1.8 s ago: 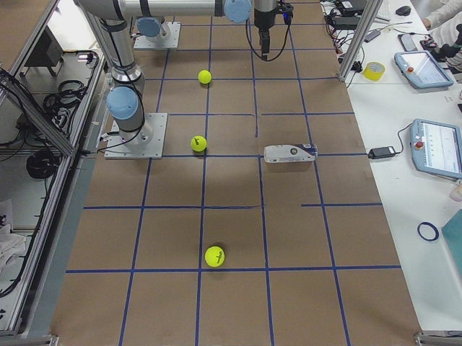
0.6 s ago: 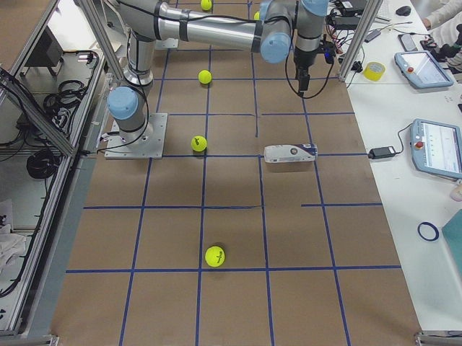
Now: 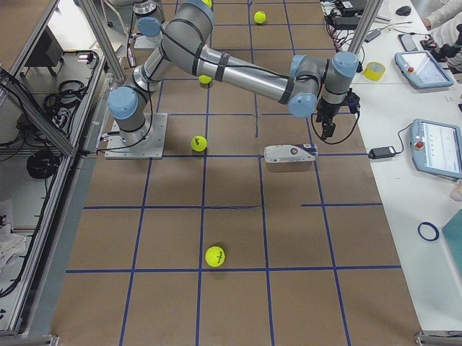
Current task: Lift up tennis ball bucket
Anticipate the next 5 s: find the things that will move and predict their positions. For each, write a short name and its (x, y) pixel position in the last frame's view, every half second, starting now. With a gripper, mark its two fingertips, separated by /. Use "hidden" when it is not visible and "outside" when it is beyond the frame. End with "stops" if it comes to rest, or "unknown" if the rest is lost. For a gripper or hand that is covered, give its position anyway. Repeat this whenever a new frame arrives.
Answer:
white tennis ball can: (290, 154) (290, 154) (290, 152) (289, 151) (286, 138) (280, 109) (274, 79) (272, 70) (268, 68) (263, 66) (260, 65)
left gripper: (325, 140)/(324, 135) (318, 156)/(318, 150) (316, 158)/(315, 150) (314, 157)/(313, 149) (310, 143)/(307, 134) (302, 105)/(297, 98) (295, 68)/(287, 63) (286, 56)/(276, 53) (277, 53)/(267, 51) (269, 52)/(258, 52) (263, 50)/(252, 51)

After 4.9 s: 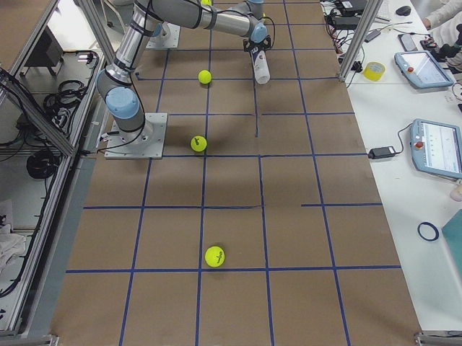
white tennis ball can: (260, 66) (261, 64) (262, 62) (262, 62) (262, 62) (262, 62) (262, 62) (262, 62) (263, 60) (264, 55) (265, 51)
left gripper: (263, 51)/(252, 52) (263, 47)/(252, 48) (265, 44)/(254, 44) (292, 49)/(283, 46) (297, 56)/(289, 53) (300, 64)/(293, 60) (301, 71)/(295, 66) (290, 74)/(285, 70) (279, 74)/(275, 70) (268, 71)/(266, 67) (258, 68)/(256, 64)

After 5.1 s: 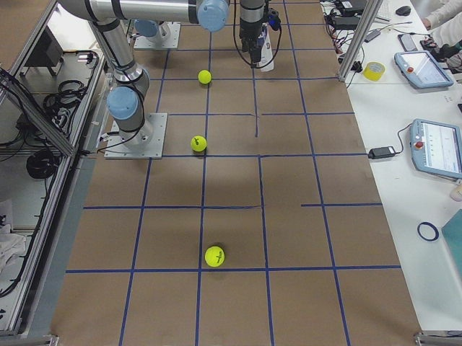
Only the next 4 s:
white tennis ball can: (265, 50) (268, 46) (272, 42) (274, 40) (274, 40) (276, 40) stops
right gripper: (256, 31)/(266, 30) (261, 27)/(271, 26) (266, 23)/(276, 22) (269, 20)/(279, 20) (271, 20)/(281, 20) (273, 15)/(280, 15) (275, 10)/(280, 10) outside outside

